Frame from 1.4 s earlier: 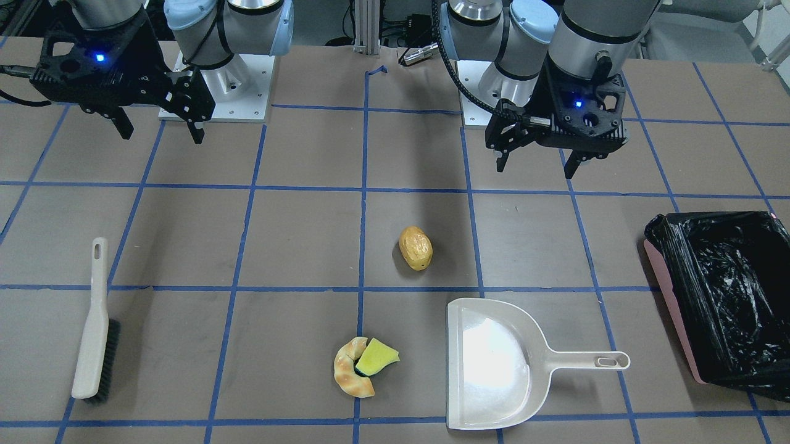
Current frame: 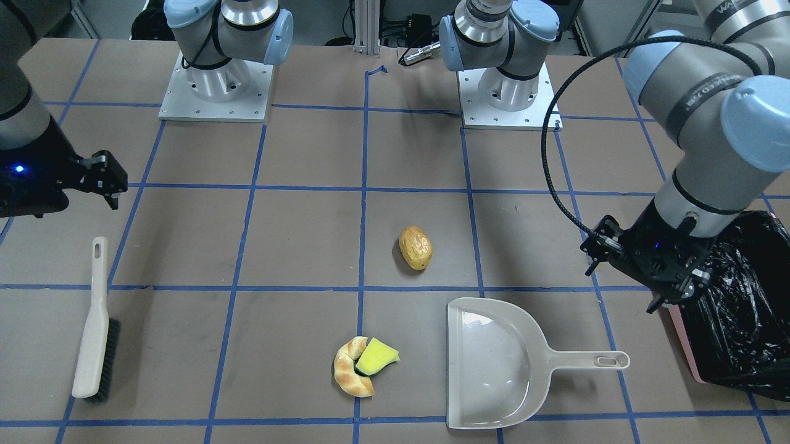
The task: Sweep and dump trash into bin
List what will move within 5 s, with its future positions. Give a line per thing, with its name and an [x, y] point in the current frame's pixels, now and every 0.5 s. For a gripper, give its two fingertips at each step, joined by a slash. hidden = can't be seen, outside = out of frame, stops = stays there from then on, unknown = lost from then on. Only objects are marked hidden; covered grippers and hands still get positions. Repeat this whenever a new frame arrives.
white hand brush with black bristles: [95, 329] [95, 329] [95, 329] [96, 329] [100, 328] [104, 328] [112, 327] [151, 332] [189, 337] [232, 343] [282, 349]
white dustpan: [509, 363] [509, 363] [509, 363] [508, 363] [503, 366] [498, 369] [493, 371] [491, 369] [488, 367] [486, 364] [483, 361]
robot's left gripper: [644, 307]/[588, 274] [637, 368]/[593, 323] [620, 395]/[589, 346] [589, 392]/[567, 345] [573, 386]/[554, 341] [549, 384]/[533, 341] [541, 376]/[532, 349] [536, 364]/[535, 360] [530, 361]/[529, 357] stops
robot's right gripper: [118, 205]/[49, 212] [109, 247]/[50, 265] [108, 269]/[54, 285] [113, 273]/[60, 286] [120, 271]/[76, 283] [116, 272]/[85, 280] [113, 270]/[99, 274] [122, 273]/[108, 276] [181, 284]/[167, 285] [254, 283]/[240, 283] [307, 292]/[294, 291]

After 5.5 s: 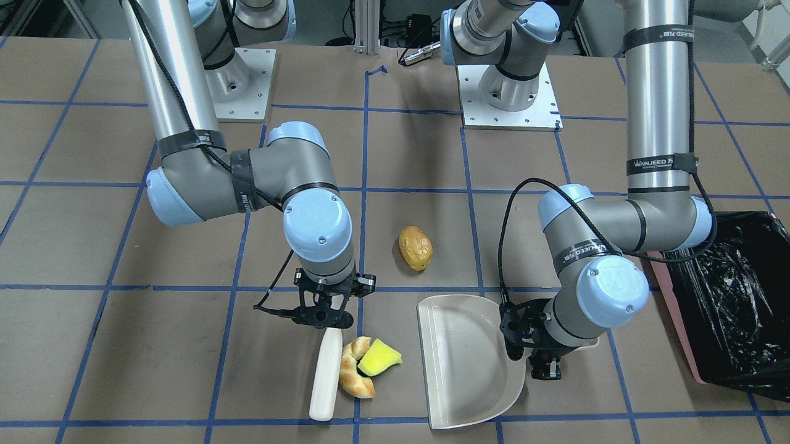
white hand brush with black bristles: [328, 355] [379, 346] [427, 338] [432, 332] [401, 311] [367, 289] [355, 263] [377, 240] [404, 244] [432, 248] [435, 253]
white dustpan: [481, 359] [481, 359] [482, 359] [485, 355] [491, 330] [496, 303] [498, 281] [494, 270] stops
yellow-brown potato: [416, 248] [416, 248] [416, 248] [416, 248] [416, 248] [416, 248] [416, 248] [422, 248] [443, 248] [464, 248] [473, 248]
croissant: [354, 368] [403, 371] [449, 375] [453, 371] [458, 347] [464, 320] [466, 298] [463, 286] stops
yellow sponge piece: [379, 358] [425, 372] [469, 386] [472, 385] [479, 359] [485, 331] [487, 308] [484, 296] stops
robot's left gripper: [525, 354]/[524, 350] [525, 354]/[524, 350] [525, 354]/[524, 350] [528, 353]/[528, 349] [552, 341]/[552, 337] [548, 308]/[548, 304] [536, 279]/[535, 275] [533, 268]/[532, 265] stops
robot's right gripper: [345, 295]/[331, 293] [399, 285]/[386, 283] [451, 281]/[438, 278] [458, 275]/[445, 271] [411, 271]/[397, 268] [373, 243]/[359, 241] [367, 211]/[355, 209] [393, 193]/[381, 191] [420, 201]/[408, 198] [461, 208]/[449, 206] [465, 207]/[453, 204]

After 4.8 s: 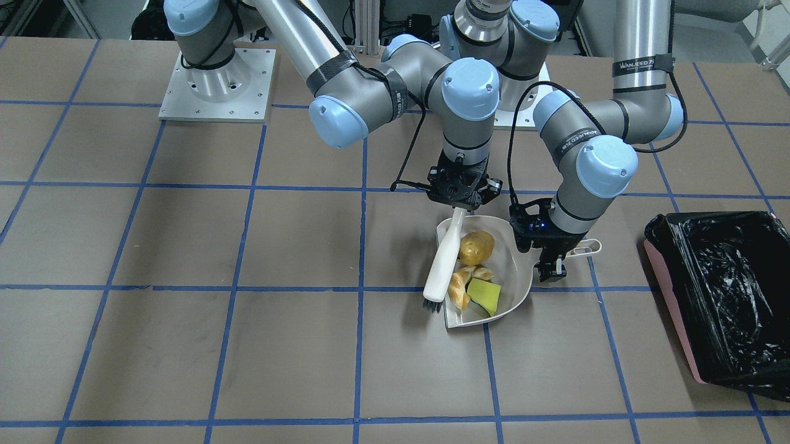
white hand brush with black bristles: [446, 250] [423, 255] [397, 261] [296, 280] [195, 299] [124, 313] [80, 322] [76, 324] [82, 328] [90, 332] [94, 334]
white dustpan: [494, 270] [501, 274] [509, 278] [551, 282] [593, 285] [657, 280] [740, 265] [777, 241] [785, 224] [786, 209] [784, 213]
yellow-brown potato: [475, 248] [470, 248] [467, 248] [514, 247] [561, 246] [631, 241] [721, 233] [773, 218] [774, 229] [758, 251] [750, 263]
croissant: [463, 286] [472, 291] [483, 296] [532, 303] [581, 309] [653, 303] [746, 285] hidden hidden hidden [717, 305]
yellow sponge piece: [484, 296] [493, 300] [505, 305] [557, 310] [609, 316] [680, 306] [769, 282] hidden hidden hidden [760, 295]
robot's left gripper: [534, 268]/[533, 265] [536, 270]/[535, 266] [545, 273]/[544, 269] [557, 276]/[555, 272] [601, 276]/[598, 272] [683, 263]/[679, 259] [761, 238]/[757, 234] outside outside outside outside
robot's right gripper: [468, 207]/[456, 204] [455, 210]/[443, 207] [423, 213]/[411, 210] [346, 221]/[332, 219] [230, 237]/[214, 236] [146, 252]/[129, 251] [104, 261]/[89, 260] [100, 263]/[85, 263] [108, 274]/[93, 273] [116, 278]/[101, 278] [117, 278]/[103, 278]

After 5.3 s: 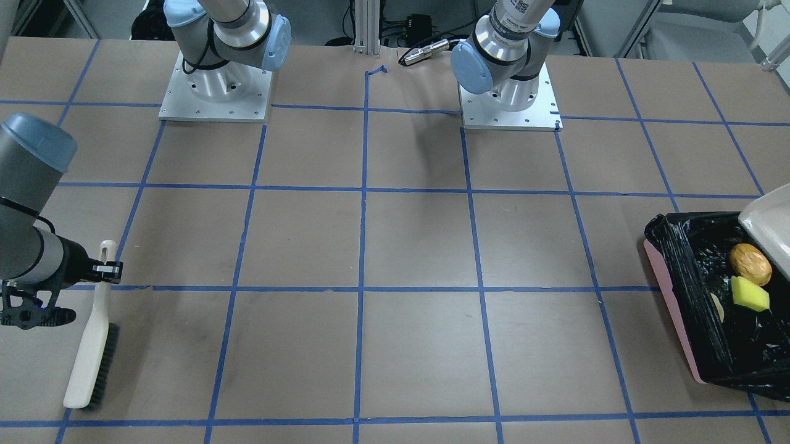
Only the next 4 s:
white dustpan: [781, 228] [741, 284] [639, 331] [548, 367] [533, 370] [518, 374] [510, 373] stops
robot's left gripper: outside outside [689, 330]/[686, 325] [583, 369]/[581, 364] [562, 372]/[562, 367] [557, 379]/[555, 370] [559, 380]/[553, 352] [542, 321]/[527, 288] [574, 250]/[533, 219]
robot's right gripper: [118, 278]/[104, 278] [120, 279]/[102, 278] [128, 279]/[86, 278] [111, 278]/[56, 276] [121, 240]/[57, 236] [196, 207]/[132, 201] [204, 190]/[139, 185] [207, 166]/[141, 162] [205, 163]/[140, 160]

